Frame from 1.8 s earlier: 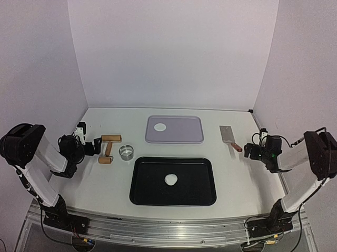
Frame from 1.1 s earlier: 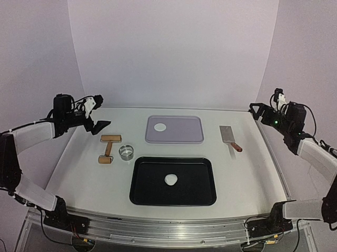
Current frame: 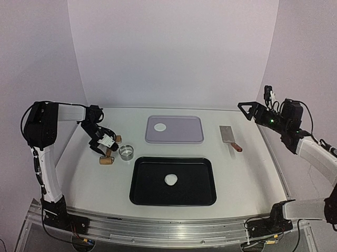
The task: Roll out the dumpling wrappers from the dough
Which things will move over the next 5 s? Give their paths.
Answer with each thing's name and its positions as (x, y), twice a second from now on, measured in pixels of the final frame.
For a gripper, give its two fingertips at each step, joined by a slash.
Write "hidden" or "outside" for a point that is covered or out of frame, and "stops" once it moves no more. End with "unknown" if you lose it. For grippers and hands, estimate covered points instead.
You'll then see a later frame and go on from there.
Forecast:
wooden double-ended roller: (109, 149) (103, 153) (109, 134) (116, 115) (128, 115) (131, 114) (131, 115) (130, 117) (161, 130) (181, 160) (184, 167)
robot's left gripper: (114, 144)/(106, 154) (107, 152)/(103, 156) (108, 154)/(106, 157) (115, 112)/(115, 116) (131, 111)/(132, 115) (134, 110)/(135, 114) (134, 111)/(135, 115) (135, 113)/(135, 117) (140, 112)/(140, 133) (156, 146)/(157, 156) (164, 157)/(164, 164)
robot's right gripper: (239, 105)/(248, 110) (239, 110)/(248, 115) (240, 101)/(250, 109) (166, 98)/(178, 108) (134, 107)/(143, 113) (130, 109)/(137, 114) (129, 111)/(136, 116) (131, 114)/(135, 116) (158, 136)/(162, 135) (189, 159)/(190, 153) (189, 169)/(189, 162)

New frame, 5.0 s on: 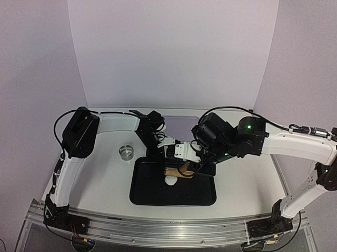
wooden double-ended roller: (184, 167) (175, 172) (173, 171) (173, 172) (174, 175) (174, 177) hidden hidden hidden hidden hidden
robot's right gripper: (189, 169)/(189, 162) (180, 175)/(180, 168) (177, 171)/(177, 165) (177, 178)/(177, 172) (176, 171)/(176, 165) (178, 182)/(177, 176) (178, 184)/(177, 178) (177, 186)/(177, 180) (177, 189)/(177, 182) (179, 193)/(178, 186) (181, 196)/(180, 190)

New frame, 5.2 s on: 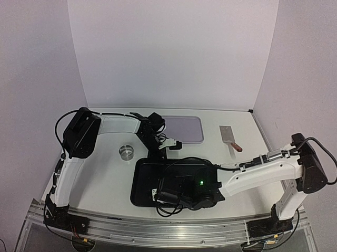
robot's right gripper: (178, 192)/(177, 186) (181, 197)/(180, 190) (179, 198)/(179, 192) (180, 199)/(179, 193) (180, 194)/(179, 188) (177, 186)/(176, 180) (178, 190)/(177, 184) (179, 192)/(178, 186) (177, 191)/(176, 185) (175, 188)/(174, 182) (179, 201)/(178, 195)

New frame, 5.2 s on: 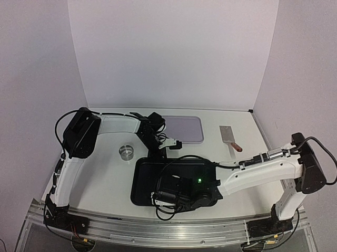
wooden double-ended roller: hidden hidden hidden hidden (176, 190) (179, 196) hidden hidden (175, 184) (177, 192) (180, 198)
robot's right gripper: (178, 197)/(177, 191) (176, 186)/(175, 180) (176, 187)/(174, 181) (178, 193)/(178, 187) (181, 199)/(181, 193) (186, 204)/(186, 198) (179, 181)/(178, 175) (176, 185)/(175, 180) (180, 194)/(179, 188) (181, 200)/(181, 194) (185, 205)/(184, 199)

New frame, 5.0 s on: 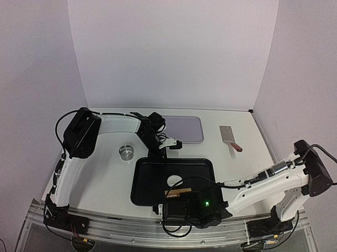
wooden double-ended roller: (180, 198) hidden (177, 178) (179, 180) (177, 179) (176, 178) (176, 178) (176, 178) (175, 178) (174, 177) hidden
robot's right gripper: (185, 205)/(184, 199) (182, 189)/(181, 183) (182, 184)/(180, 178) (183, 185)/(181, 179) (181, 184)/(179, 179) (185, 188)/(183, 182) (183, 188)/(182, 183) (179, 182)/(177, 176) (179, 182)/(177, 176) (181, 191)/(179, 186) (176, 187)/(175, 181)

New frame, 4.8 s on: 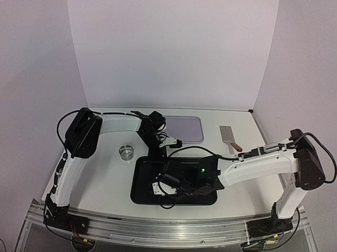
wooden double-ended roller: hidden (174, 186) hidden hidden hidden hidden (172, 186) (173, 187) hidden (172, 194) hidden
robot's right gripper: (176, 185)/(175, 179) (179, 194)/(178, 189) (175, 185)/(174, 180) (176, 186)/(175, 181) (177, 195)/(177, 189) (173, 184)/(172, 178) (176, 196)/(175, 190) (174, 193)/(174, 187) (174, 192)/(174, 186) (176, 202)/(175, 197) (176, 194)/(175, 188)

